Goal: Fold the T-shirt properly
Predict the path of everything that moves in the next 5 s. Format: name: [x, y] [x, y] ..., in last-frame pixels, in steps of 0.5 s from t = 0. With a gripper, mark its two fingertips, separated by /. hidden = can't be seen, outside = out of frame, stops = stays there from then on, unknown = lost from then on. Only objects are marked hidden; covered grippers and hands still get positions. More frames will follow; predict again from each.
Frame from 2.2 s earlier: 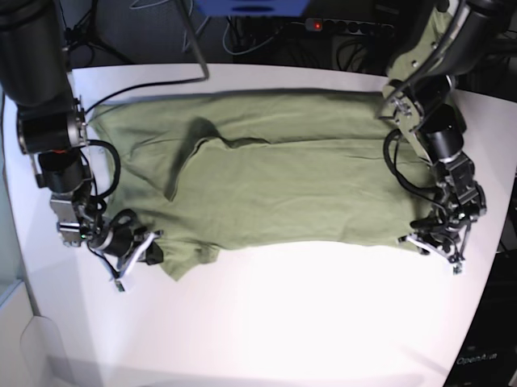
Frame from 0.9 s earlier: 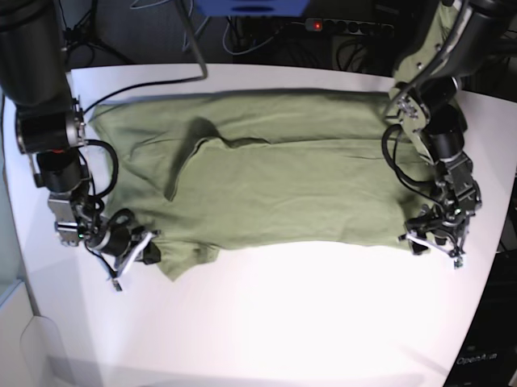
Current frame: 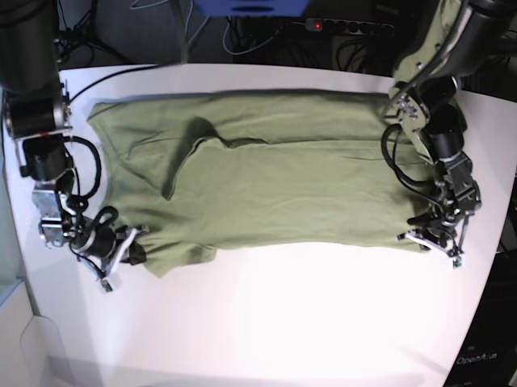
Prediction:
green T-shirt: [261, 173] [260, 172] [263, 167] [267, 154] [269, 146] [272, 139] [273, 133] [274, 129] [274, 126] stops
robot's left gripper: [422, 247]/[421, 248] [420, 247]/[419, 248] [410, 244]/[408, 244] [431, 224]/[429, 224] [432, 197]/[430, 196] [449, 190]/[447, 189] [453, 186]/[451, 186] [466, 182]/[464, 182] [460, 154]/[458, 154] [448, 135]/[446, 135] [459, 134]/[436, 133]
robot's right gripper: [145, 266]/[144, 267] [144, 253]/[143, 254] [146, 227]/[145, 228] [127, 199]/[126, 200] [124, 165]/[123, 166] [127, 152]/[126, 153] [134, 129]/[133, 131] [121, 122]/[120, 123] [124, 118]/[123, 119] [124, 118]/[123, 119] [121, 120]/[116, 124]

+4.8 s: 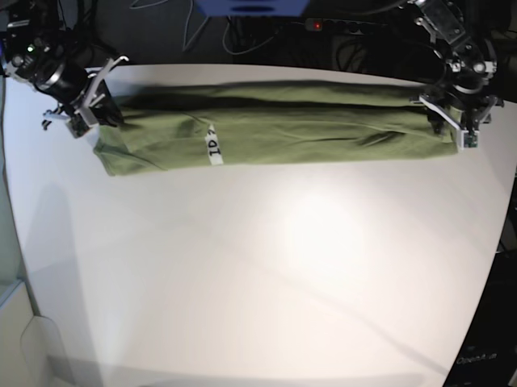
green T-shirt: [271, 124] [270, 124] [270, 125] [271, 129] [270, 135] [267, 139] [260, 145] [255, 151] [238, 151] [229, 150] [230, 150]
robot's left gripper: [459, 133]/[437, 132] [458, 137]/[434, 136] [453, 135]/[430, 135] [460, 135]/[434, 136] [441, 147]/[431, 148] [441, 143]/[437, 143] [435, 198]/[429, 197] [429, 203]/[424, 201] [368, 211]/[364, 207] [277, 180]/[275, 175] [290, 187]/[286, 184]
robot's right gripper: [122, 125]/[121, 126] [124, 113]/[106, 125] [123, 118]/[105, 127] [122, 123]/[104, 133] [122, 123]/[104, 132] [122, 123]/[104, 133] [119, 124]/[107, 131] [111, 138]/[110, 138] [111, 138]/[110, 139] [117, 138]/[115, 139] [117, 139]/[116, 140]

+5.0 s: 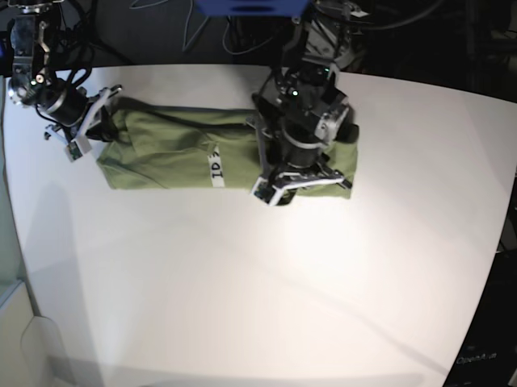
green T-shirt: [230, 150] [229, 150] [222, 149] [221, 150] [221, 150] [221, 150] [221, 150] [219, 151] [218, 151] [213, 153] [202, 158]
robot's left gripper: [290, 187]/[286, 184] [285, 187]/[279, 186] [251, 176]/[245, 176] [250, 183]/[245, 183] [252, 191]/[246, 191] [252, 196]/[247, 196] [232, 193]/[212, 193] [274, 183]/[255, 185] [328, 158]/[311, 163] [342, 158]/[326, 163] [342, 162]/[327, 166]
robot's right gripper: [117, 139]/[116, 140] [117, 139]/[116, 140] [117, 139]/[116, 140] [117, 139]/[116, 140] [117, 139]/[116, 140] [117, 139]/[116, 139] [117, 139]/[116, 139] [117, 139]/[115, 139] [116, 139]/[115, 140] [112, 143]/[110, 145] [87, 154]/[85, 155]

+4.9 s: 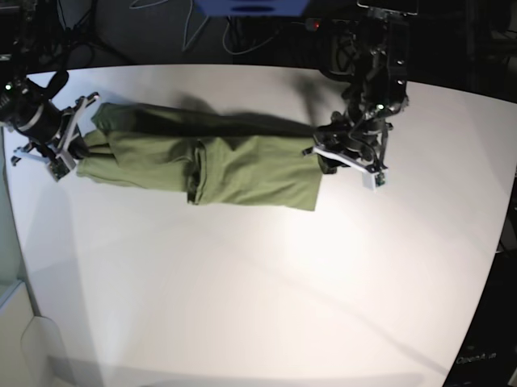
green T-shirt: [204, 159] [196, 157] [196, 157] [194, 158] [191, 161] [190, 160] [197, 158] stops
robot's left gripper: [342, 162]/[327, 166] [342, 161]/[327, 166] [325, 197]/[309, 201] [306, 187]/[291, 191] [303, 194]/[288, 197] [310, 183]/[295, 185] [318, 172]/[303, 174] [322, 170]/[305, 172] stops
robot's right gripper: [88, 157]/[86, 158] [94, 149]/[92, 151] [95, 146]/[91, 148] [95, 146]/[91, 149] [98, 152]/[86, 158] [56, 149]/[44, 150] [93, 141]/[71, 142] [89, 158]/[58, 161] [97, 151]/[68, 151] [109, 157]/[81, 160] [112, 156]/[83, 159]

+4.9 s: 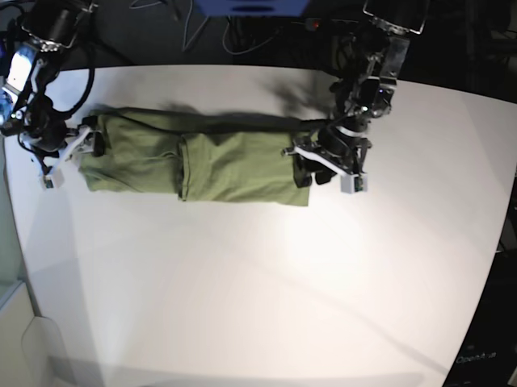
green T-shirt: [199, 157] [201, 158] [195, 156] [213, 165] [229, 168] [230, 174] [243, 175] [256, 175] [269, 176] [271, 175] [279, 174]
robot's left gripper: [322, 170]/[305, 172] [322, 170]/[305, 172] [322, 170]/[304, 172] [322, 170]/[304, 172] [321, 173]/[303, 175] [321, 175]/[303, 177] [319, 181]/[300, 182] [318, 182]/[299, 184] [318, 182]/[299, 184] [320, 178]/[301, 180] [339, 173]/[319, 178]
robot's right gripper: [105, 155]/[77, 158] [117, 159]/[106, 160] [104, 160]/[101, 160] [132, 184]/[129, 186] [180, 187]/[177, 189] [178, 202]/[174, 205] [204, 205]/[201, 207] [249, 195]/[245, 198] [299, 179]/[297, 182] [301, 181]/[298, 184] [300, 190]/[297, 193]

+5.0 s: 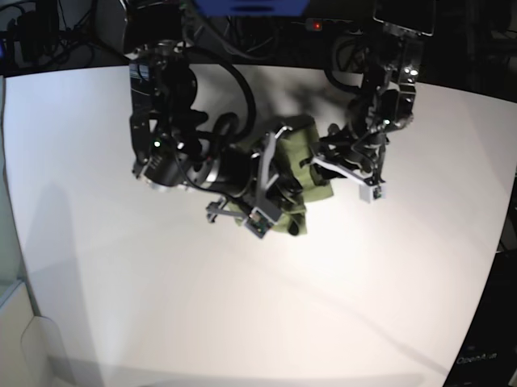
green T-shirt: [279, 174] [280, 174] [280, 173] [282, 169] [288, 168] [291, 166] [288, 164] [287, 164] [274, 173] [279, 182] [281, 184]
robot's left gripper: [339, 173]/[319, 178] [358, 166]/[339, 173] [374, 157]/[356, 167] [376, 152]/[358, 162] [376, 148]/[358, 157] [377, 144]/[359, 153] [379, 133]/[360, 141] [362, 140]/[344, 149] [333, 167]/[315, 176] [334, 227]/[317, 237] [366, 180]/[352, 193]
robot's right gripper: [300, 190]/[297, 193] [297, 193]/[294, 196] [298, 192]/[295, 195] [311, 173]/[309, 176] [316, 172]/[314, 175] [339, 149]/[307, 184] [335, 172]/[309, 206] [231, 209]/[230, 210] [214, 173]/[214, 173] [269, 133]/[269, 133] [239, 129]/[238, 130]

